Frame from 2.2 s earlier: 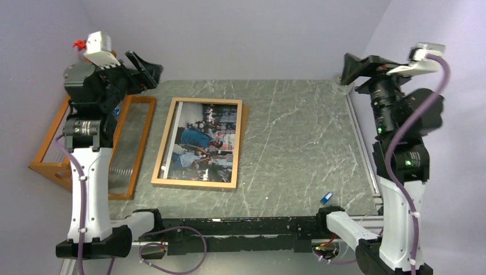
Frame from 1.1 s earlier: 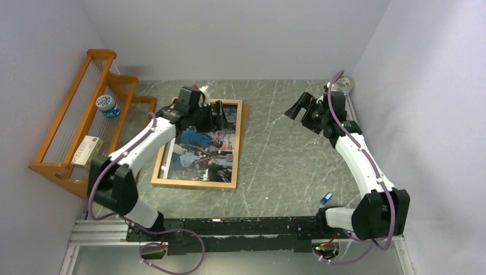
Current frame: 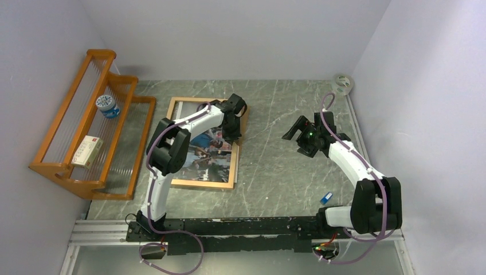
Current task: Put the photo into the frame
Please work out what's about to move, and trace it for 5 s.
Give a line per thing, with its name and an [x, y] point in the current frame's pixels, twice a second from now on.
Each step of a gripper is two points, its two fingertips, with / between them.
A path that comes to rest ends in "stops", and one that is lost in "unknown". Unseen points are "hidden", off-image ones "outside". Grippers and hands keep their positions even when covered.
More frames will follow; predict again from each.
wooden picture frame: [198, 141] [193, 119] [201, 101] [225, 96] [248, 95] [268, 98] [284, 115] [294, 130] [294, 140] stops
robot's left gripper: [235, 144]/[237, 144] [230, 126]/[233, 126] [228, 101]/[231, 101] [259, 95]/[261, 95] [270, 92]/[270, 90] [264, 99]/[269, 93] [224, 102]/[240, 101] [205, 113]/[225, 113] [200, 110]/[218, 106] [186, 119]/[203, 112] [172, 113]/[189, 106]
robot's right gripper: [284, 137]/[298, 149] [277, 134]/[291, 147] [273, 114]/[282, 126] [277, 83]/[279, 92] [271, 70]/[271, 76] [269, 72]/[269, 74] [275, 79]/[277, 82] [272, 103]/[275, 104] [262, 115]/[265, 116] [261, 122]/[265, 123] [254, 121]/[265, 125]

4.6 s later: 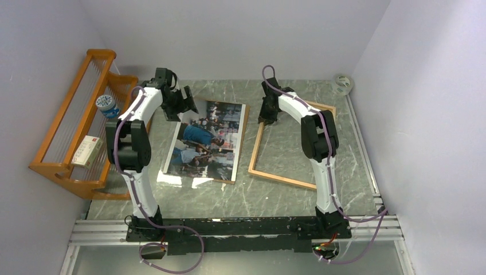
robot's left gripper: [182, 120]/[198, 112] [169, 111]/[184, 104] [171, 116]/[182, 109] [172, 118]/[179, 111] [174, 119]/[181, 112] [178, 118]/[182, 112] [180, 117]/[185, 106] [179, 119]/[183, 103] [174, 123]/[181, 107] [169, 136]/[180, 122] [173, 136]/[181, 125]
robot's right gripper: [261, 123]/[264, 124] [254, 121]/[265, 125] [232, 112]/[240, 116] [227, 123]/[234, 127] stops

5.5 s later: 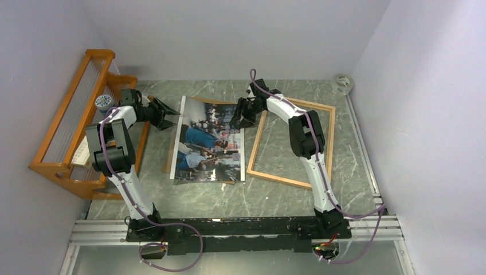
clear plastic sheet: [204, 142] [204, 141] [197, 135] [179, 126] [160, 116] [166, 93] [202, 57] [208, 51] [208, 51] [204, 54] [206, 57]
robot's left gripper: [176, 123]/[180, 114] [178, 118]/[180, 114] [175, 109]/[175, 109] [154, 90]/[154, 90] [138, 72]/[138, 72] [151, 61]/[151, 61] [164, 48]/[164, 48] [159, 40]/[159, 40] [154, 39]/[154, 39] [151, 31]/[151, 31] [150, 38]/[153, 31]
robot's right gripper: [231, 125]/[238, 129] [231, 125]/[238, 129] [230, 124]/[238, 128] [232, 123]/[240, 127] [233, 99]/[243, 104] [238, 90]/[252, 97] [252, 73]/[265, 76] [250, 70]/[259, 67] [244, 74]/[246, 69] [245, 81]/[244, 79] [247, 84]/[247, 84]

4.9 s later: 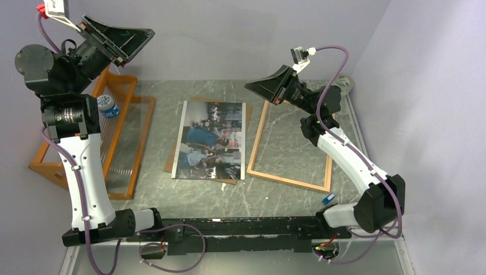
clear plastic sheet: [205, 56] [227, 81] [254, 112] [277, 137] [287, 139] [291, 141] stops
robot's left gripper: [150, 33]/[152, 30] [157, 76]/[167, 63] [206, 108]/[217, 99] [233, 117]/[243, 111] [246, 122]/[254, 117] [251, 126]/[260, 123] stops
robot's right gripper: [246, 83]/[246, 83] [264, 95]/[264, 95] [294, 127]/[294, 127] [307, 129]/[307, 129] [313, 132]/[313, 132] [316, 129]/[316, 129] [316, 132]/[316, 132] [316, 128]/[316, 128] stops

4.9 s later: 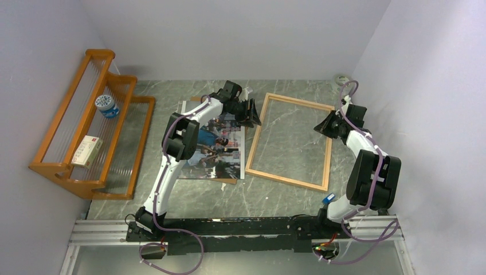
printed photo: [210, 141] [210, 141] [210, 141] [210, 141] [210, 141] [210, 140] [206, 139] [196, 141] stops
brown backing board: [210, 140] [210, 140] [210, 140] [210, 140] [210, 140] [210, 140] [208, 139] [197, 141] stops
robot's left gripper: [253, 127]/[261, 125] [254, 128]/[262, 125] [254, 128]/[262, 125] [254, 128]/[263, 125] [253, 127]/[264, 124] [253, 128]/[263, 124] [248, 126]/[258, 122] [232, 123]/[245, 119] [206, 121]/[222, 117] [181, 156]/[192, 152] [182, 162]/[191, 159]
robot's right gripper: [315, 128]/[315, 128] [316, 127]/[316, 127] [315, 125]/[315, 125] [310, 121]/[324, 130] [325, 128]/[341, 141] [315, 136]/[330, 148] [310, 127]/[323, 138] [320, 115]/[334, 126] [262, 110]/[277, 118] [219, 146]/[232, 149] [218, 154]/[231, 157]

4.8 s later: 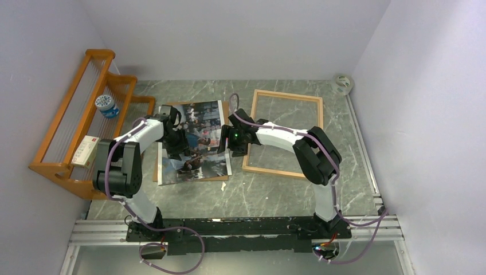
printed photo: [193, 141] [192, 141] [191, 140] [191, 140] [191, 138] [193, 138] [194, 139] [195, 140] [198, 122] [208, 99] [217, 80]
robot's left gripper: [182, 159]/[191, 156] [182, 163]/[190, 160] [182, 163]/[190, 160] [182, 163]/[191, 160] [185, 151]/[195, 146] [192, 115]/[207, 105] [193, 113]/[209, 102] [199, 113]/[201, 112] [200, 103]/[200, 103] [209, 94]/[209, 94] [196, 100]/[196, 100]
robot's right gripper: [218, 152]/[232, 155] [215, 156]/[228, 158] [213, 150]/[223, 154] [212, 148]/[222, 154] [217, 149]/[217, 149] [220, 146]/[220, 146] [220, 145]/[220, 145] [220, 144]/[220, 144] [207, 155]/[225, 141] [244, 97]/[261, 96] [249, 80]/[263, 78]

